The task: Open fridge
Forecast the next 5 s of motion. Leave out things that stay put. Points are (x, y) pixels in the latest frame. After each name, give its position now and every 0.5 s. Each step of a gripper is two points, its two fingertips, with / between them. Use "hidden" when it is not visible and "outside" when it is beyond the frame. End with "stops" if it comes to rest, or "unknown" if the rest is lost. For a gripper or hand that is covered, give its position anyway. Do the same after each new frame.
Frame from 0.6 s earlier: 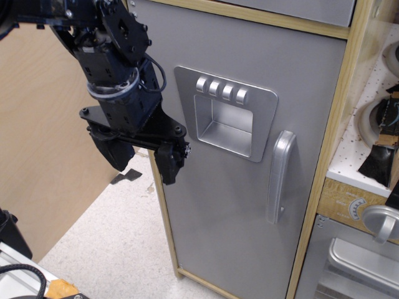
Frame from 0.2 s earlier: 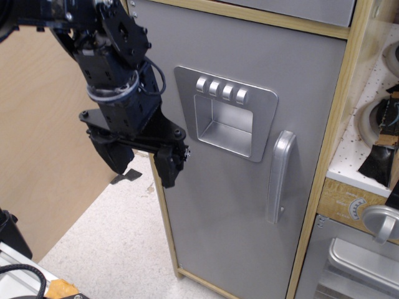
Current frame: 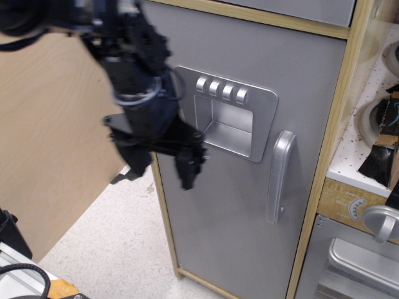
gray fridge door: (234, 153) (234, 153) (234, 153) (234, 153) (232, 155) (225, 160) (220, 164) (220, 164) (220, 164) (219, 164) (207, 169)
black robot gripper: (140, 176)/(188, 189) (192, 168)/(237, 180) (244, 161)/(287, 171) (259, 170)/(291, 178) (257, 181)/(279, 187) (238, 199)/(264, 205) (215, 228)/(266, 238) (277, 232)/(330, 257) (302, 192)/(350, 220) (316, 160)/(360, 190) (279, 162)/(325, 189)

